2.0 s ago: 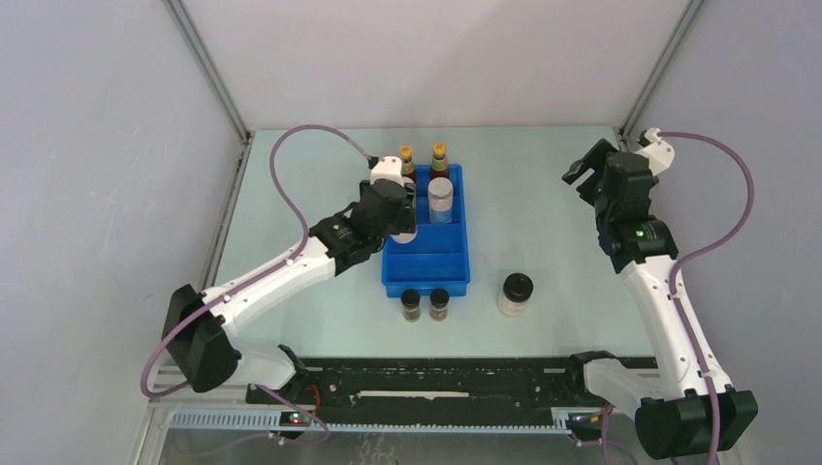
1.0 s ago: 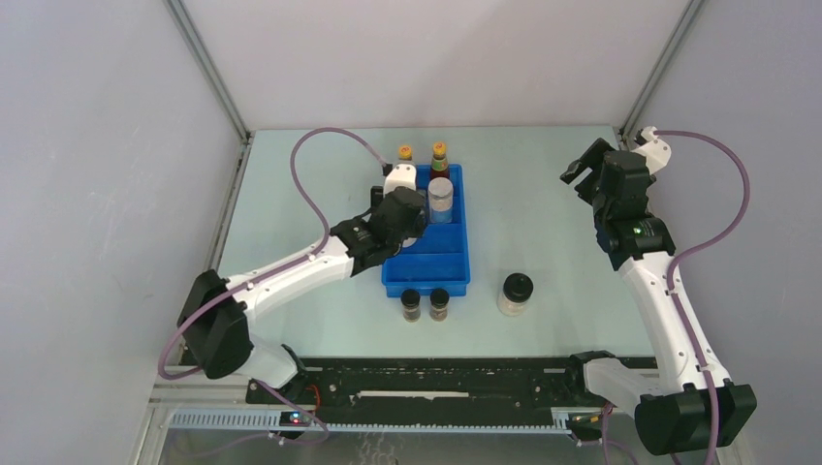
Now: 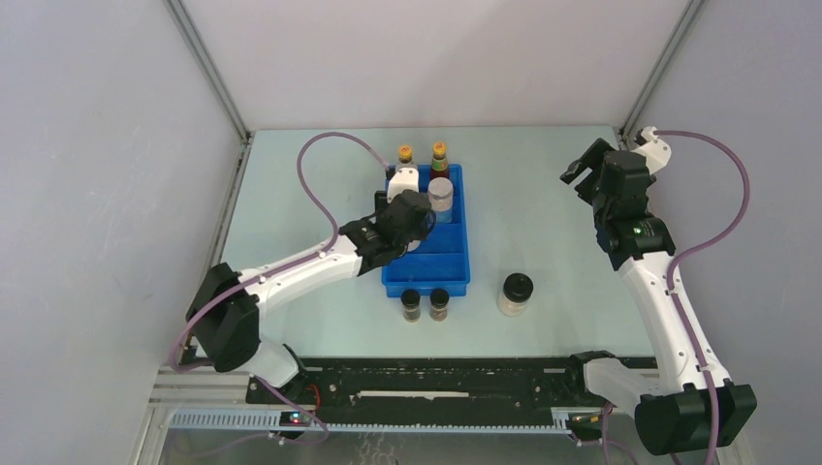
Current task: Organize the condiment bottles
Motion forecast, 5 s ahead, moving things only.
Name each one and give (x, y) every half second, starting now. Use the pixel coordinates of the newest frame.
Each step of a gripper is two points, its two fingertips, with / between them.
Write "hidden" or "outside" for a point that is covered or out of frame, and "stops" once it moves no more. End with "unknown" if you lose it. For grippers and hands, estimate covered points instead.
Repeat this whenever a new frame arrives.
robot's left gripper: (394, 218)/(418, 219) (391, 225)/(416, 226) (392, 227)/(416, 228) (394, 228)/(417, 229) (395, 229)/(418, 230) (395, 231)/(419, 232) (395, 231)/(419, 232) (392, 231)/(422, 232) (388, 227)/(421, 227) (371, 201)/(408, 200) (360, 203)/(397, 203)
robot's right gripper: (572, 165)/(603, 186) (571, 168)/(601, 188) (571, 168)/(601, 188) (571, 168)/(601, 188) (571, 168)/(602, 188) (571, 168)/(602, 188) (571, 168)/(602, 188) (570, 168)/(601, 188) (566, 170)/(597, 189) (540, 195)/(577, 208) (510, 254)/(550, 257)

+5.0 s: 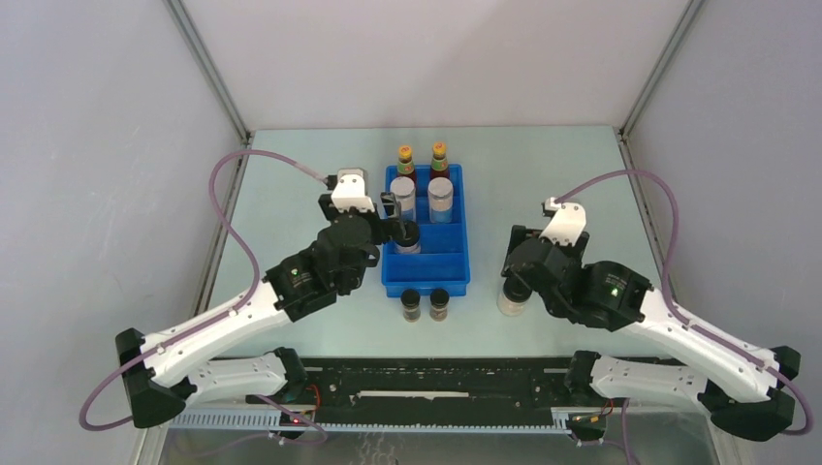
black-lidded wide jar: (515, 294) (515, 294) (515, 294) (515, 294) (515, 294) (515, 294) (515, 294) (515, 290) (504, 261) (487, 233) (467, 229)
robot's left gripper: (360, 203)/(397, 203) (361, 205)/(399, 205) (362, 205)/(400, 204) (362, 205)/(401, 205) (363, 205)/(401, 204) (362, 205)/(401, 204) (361, 205)/(400, 204) (359, 204)/(398, 203) (351, 201)/(390, 199) (336, 202)/(375, 198) (331, 204)/(371, 200)
robot's right gripper: (510, 252)/(550, 255) (510, 283)/(552, 286) (504, 283)/(545, 288) (503, 279)/(543, 285) (503, 280)/(540, 286) (507, 281)/(534, 285) (507, 281)/(533, 284) (507, 277)/(534, 280) (504, 250)/(532, 252) (479, 218)/(508, 216) (448, 206)/(475, 201)

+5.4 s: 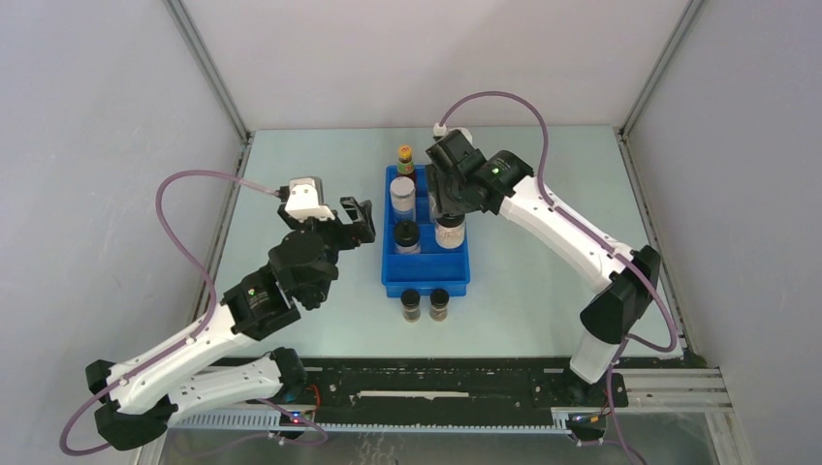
robot's right gripper: (439, 209)/(465, 204) (433, 211)/(459, 206) (433, 217)/(458, 212) (434, 221)/(458, 215) (432, 226)/(456, 220) stops

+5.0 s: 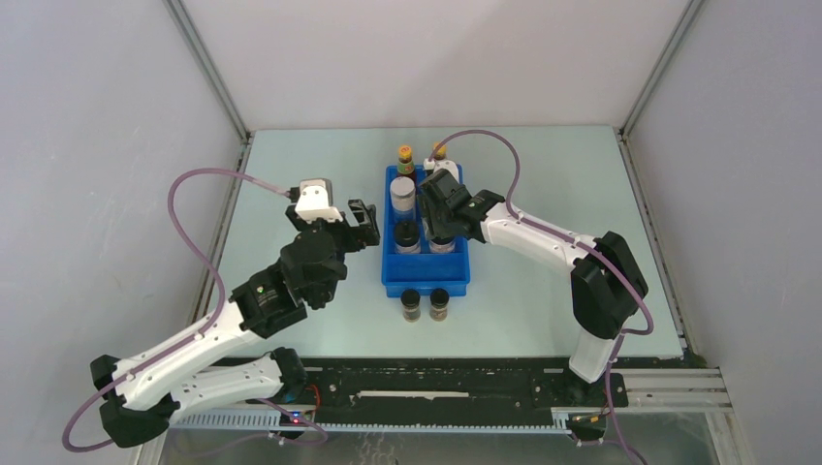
robot's left gripper: (333, 209)/(372, 205) (335, 209)/(373, 206) (335, 209)/(374, 206) (335, 211)/(374, 208) (337, 228)/(377, 224) (325, 250)/(363, 243) (321, 259)/(356, 250) stops
robot's right gripper: (431, 230)/(454, 224) (430, 229)/(457, 223) (430, 229)/(457, 222) (429, 226)/(458, 219) (428, 229)/(459, 220) (439, 297)/(468, 282) (431, 308)/(460, 293) (424, 301)/(452, 288) (429, 297)/(456, 286) stops

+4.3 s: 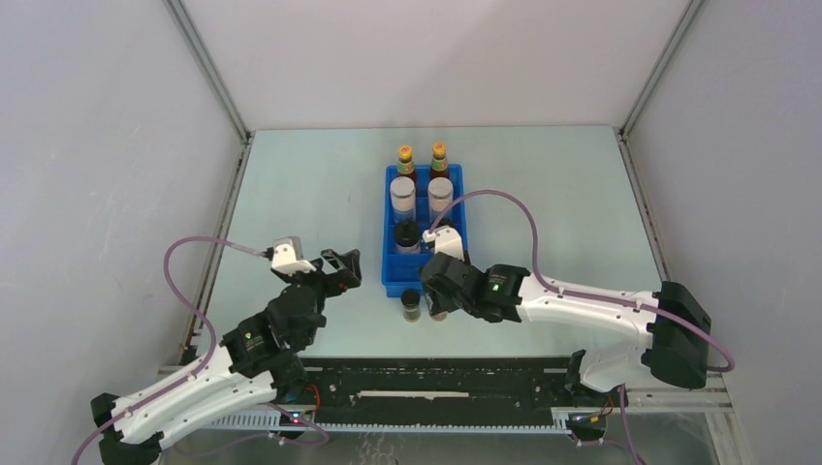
small black-capped spice bottle: (439, 304) (439, 304) (439, 304) (439, 304) (439, 304) (443, 304) (442, 298) (444, 295) (443, 291) (444, 288) (445, 282)
robot's right gripper: (430, 297)/(454, 287) (431, 300)/(453, 290) (431, 302)/(452, 293) (432, 302)/(449, 295) (432, 302)/(449, 295) (435, 303)/(452, 295) (432, 297)/(449, 289) (434, 294)/(451, 286) (434, 289)/(451, 281) (434, 287)/(452, 278) (434, 279)/(452, 271)

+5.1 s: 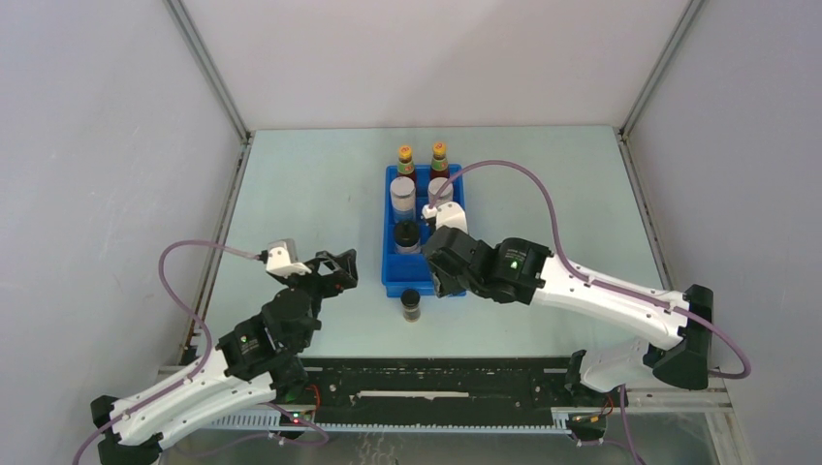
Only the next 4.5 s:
small black-capped spice bottle: (446, 281) (448, 274) (451, 268) (449, 263) stops
robot's right gripper: (436, 278)/(454, 270) (441, 269)/(459, 261) (444, 264)/(462, 256) (442, 259)/(460, 251) (441, 256)/(458, 248) (438, 250)/(456, 243) (439, 253)/(456, 247) (439, 256)/(455, 250) stops

